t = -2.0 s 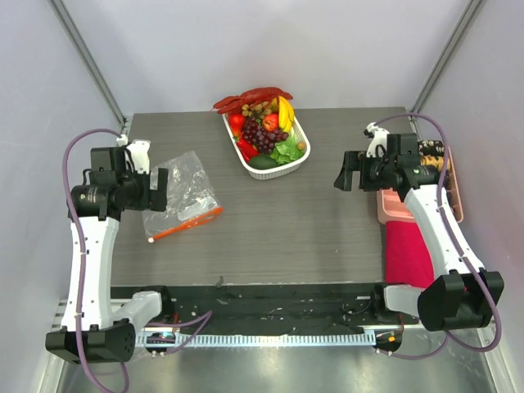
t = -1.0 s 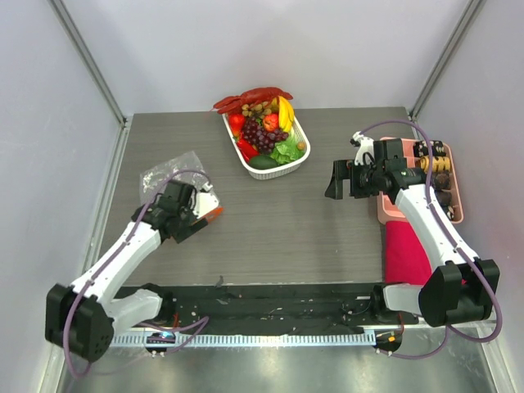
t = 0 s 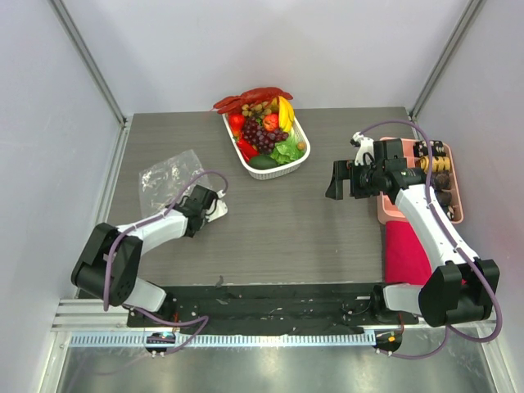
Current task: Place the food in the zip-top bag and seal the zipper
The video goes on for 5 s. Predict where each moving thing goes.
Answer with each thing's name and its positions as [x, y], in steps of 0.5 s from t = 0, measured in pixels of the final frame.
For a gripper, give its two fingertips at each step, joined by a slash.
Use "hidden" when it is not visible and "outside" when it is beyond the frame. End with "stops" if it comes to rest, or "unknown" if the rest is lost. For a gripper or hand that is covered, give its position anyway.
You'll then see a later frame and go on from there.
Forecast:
clear zip-top bag with orange zipper: [178, 195] [192, 187] [237, 185] [293, 196] [322, 191] [330, 184] [328, 182] [323, 196] [317, 196] [313, 204] [339, 197]
robot's left gripper: [176, 217]/[180, 225] [187, 196]/[187, 196] [230, 187]/[231, 187] [297, 198]/[297, 198] [312, 192]/[312, 192] [328, 189]/[328, 189] [296, 177]/[296, 176] [290, 184]/[291, 184] [272, 172]/[292, 175] [246, 140]/[264, 144] [254, 128]/[268, 139]
robot's right gripper: [327, 194]/[351, 192] [336, 185]/[360, 187] [338, 169]/[359, 166] [335, 186]/[354, 185] [336, 183]/[348, 190] [330, 178]/[339, 182] [364, 182]/[364, 182] [355, 200]/[355, 200] [344, 199]/[344, 199] [340, 195]/[340, 195] [356, 189]/[356, 189]

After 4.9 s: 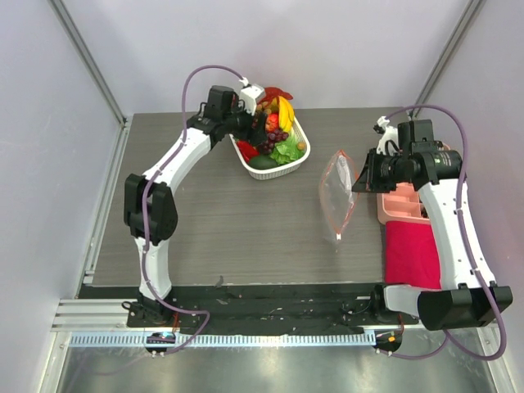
clear zip-top bag with orange zipper: [338, 196] [346, 205] [346, 204] [346, 204] [335, 196] [323, 188] [316, 188] [316, 189] [319, 192] [328, 198] [330, 203]
bunch of purple grapes: [262, 136] [262, 136] [262, 136] [262, 136] [264, 133] [269, 123] [273, 103] [308, 121] [319, 164] [309, 186] [316, 179]
robot's left gripper: [253, 128]/[268, 138] [260, 131]/[264, 148] [267, 137]/[267, 153] [267, 143]/[267, 143] [266, 131]/[266, 131] [265, 109]/[265, 109] [269, 92]/[269, 92] [302, 101]/[303, 102] [308, 162]/[308, 162] [299, 176]/[299, 176] [317, 167]/[317, 167]
robot's right gripper: [355, 189]/[355, 189] [350, 189]/[350, 189] [347, 187]/[347, 187] [346, 187]/[346, 187] [338, 181]/[338, 181] [332, 173]/[332, 173] [325, 177]/[325, 177] [324, 177]/[324, 177] [325, 177]/[325, 177] [335, 179]/[335, 179] [332, 181]/[332, 181]

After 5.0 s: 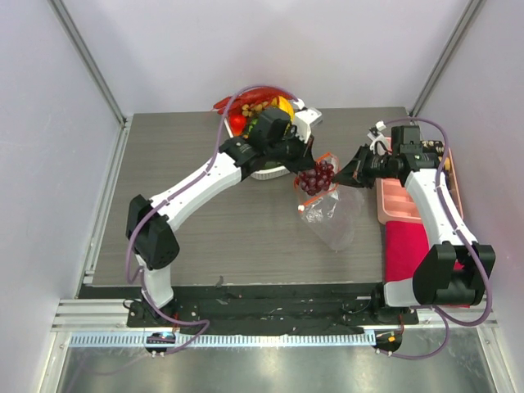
clear zip-top bag with orange zipper: [329, 203] [334, 202] [332, 201] [318, 196] [315, 195] [319, 192] stops
bunch of purple grapes: [316, 178] [314, 189] [325, 206] [319, 209] [315, 208] [314, 205] stops
robot's left gripper: [315, 166]/[316, 166] [309, 186]/[310, 186] [288, 175]/[304, 187] [268, 181]/[285, 182] [286, 171]/[287, 171] [263, 137]/[282, 147] [248, 138]/[265, 145] [255, 159]/[263, 172] [259, 159]/[266, 172] [264, 157]/[272, 167] [265, 152]/[272, 160]
robot's right gripper: [332, 180]/[332, 180] [330, 177]/[330, 177] [327, 174]/[327, 174] [327, 173]/[327, 173] [331, 176]/[331, 176] [343, 185]/[343, 185] stops

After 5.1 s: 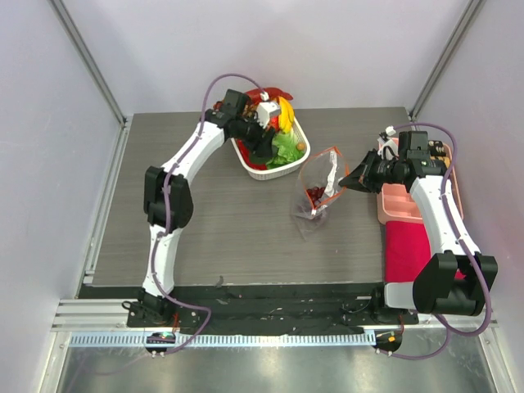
dark green avocado: [264, 155] [290, 135] [327, 170] [304, 205] stops
robot's left gripper: [264, 147]/[272, 156] [286, 126]/[295, 133] [335, 153]/[342, 161] [315, 151]/[331, 163] [278, 104]/[297, 105] [265, 123]/[282, 123] [236, 124]/[255, 126] [228, 120]/[249, 122] [227, 125]/[248, 128] [234, 127]/[249, 129] [240, 120]/[256, 123]

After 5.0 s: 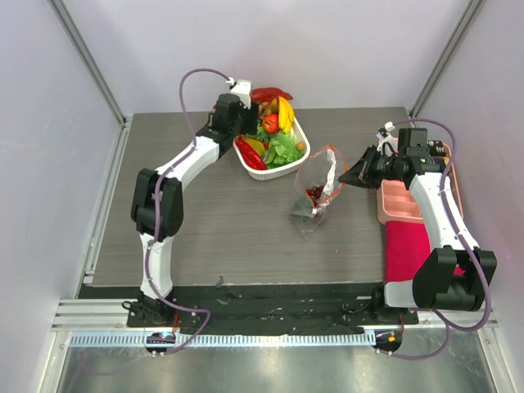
red tomato: hidden [308, 119] [310, 140] [312, 173] [315, 188] stops
robot's left gripper: [241, 119]/[257, 122] [280, 115]/[295, 119] [317, 146]/[330, 157] [290, 120]/[310, 128] [271, 127]/[288, 128] [274, 121]/[289, 121] [277, 123]/[288, 122] [278, 125]/[288, 124] [282, 127]/[286, 126] [282, 128]/[285, 127] [287, 129]/[289, 128]

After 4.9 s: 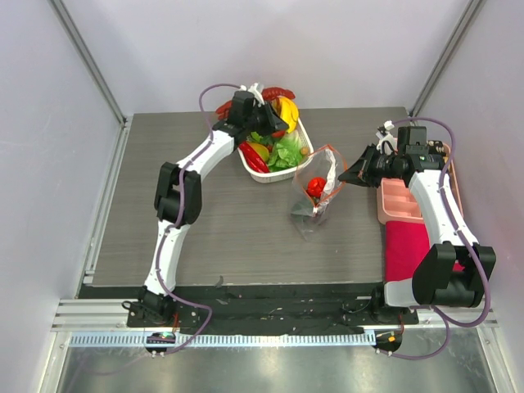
red chili pepper: [254, 156] [254, 156] [254, 156] [255, 156] [255, 157] [256, 154] [256, 142] hidden hidden [319, 213] [319, 213]
robot's left gripper: [286, 128]/[289, 127] [283, 137]/[291, 136] [264, 130]/[282, 139] [248, 134]/[255, 155] [246, 144]/[251, 163] [248, 152]/[250, 158] [243, 134]/[244, 142] [280, 128]/[280, 139] [293, 152]/[289, 162] [313, 145]/[301, 177] [239, 109]/[256, 126]
robot's right gripper: [340, 179]/[340, 179] [340, 178]/[340, 178] [340, 178]/[340, 178] [340, 178]/[340, 178] [340, 178]/[340, 178] [340, 178]/[340, 178] [340, 178]/[340, 178] [337, 173]/[337, 173] [332, 170]/[332, 170] stops

